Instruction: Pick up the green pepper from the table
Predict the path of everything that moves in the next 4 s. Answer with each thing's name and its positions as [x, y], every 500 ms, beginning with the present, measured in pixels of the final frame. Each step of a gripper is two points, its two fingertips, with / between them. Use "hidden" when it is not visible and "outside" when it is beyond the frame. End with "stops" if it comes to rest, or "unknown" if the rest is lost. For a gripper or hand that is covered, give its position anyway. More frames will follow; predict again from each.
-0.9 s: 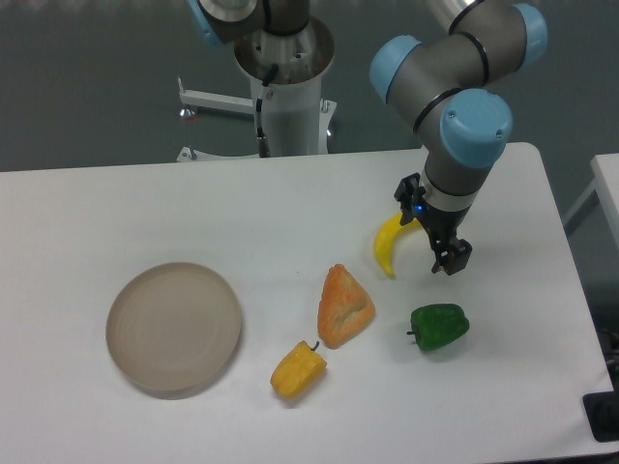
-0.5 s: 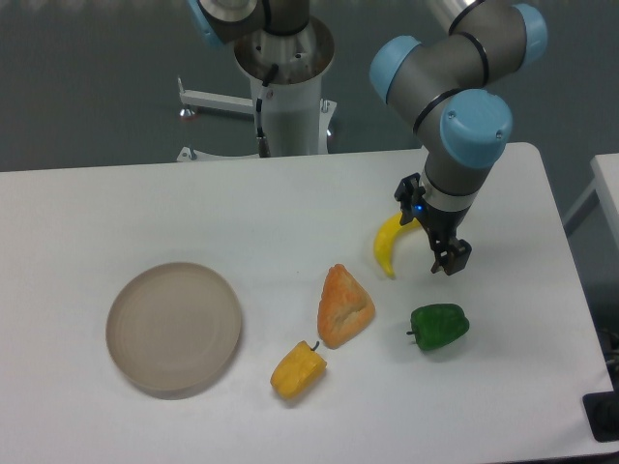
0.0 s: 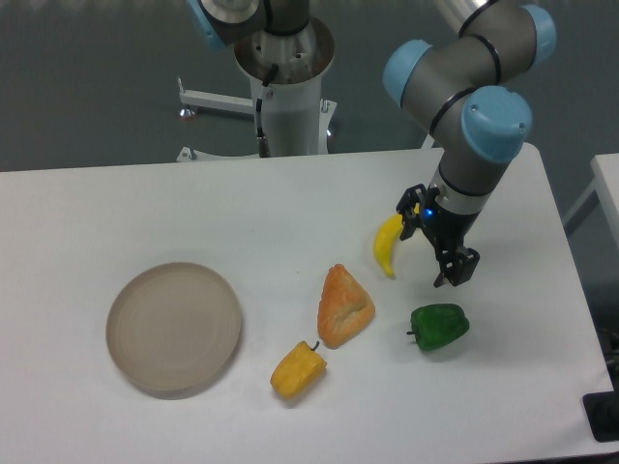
green bell pepper: [439, 326] [439, 326] [439, 326] [437, 324] [436, 322] [433, 312] [426, 274] [412, 245] [410, 240]
gripper: [439, 281]/[406, 238] [462, 332]/[431, 287] [470, 343]/[445, 297] [461, 342]/[438, 296] [450, 341]/[428, 296] [445, 329]/[432, 309] [445, 295]/[431, 274] [419, 248]/[406, 229] [421, 251]/[408, 231]

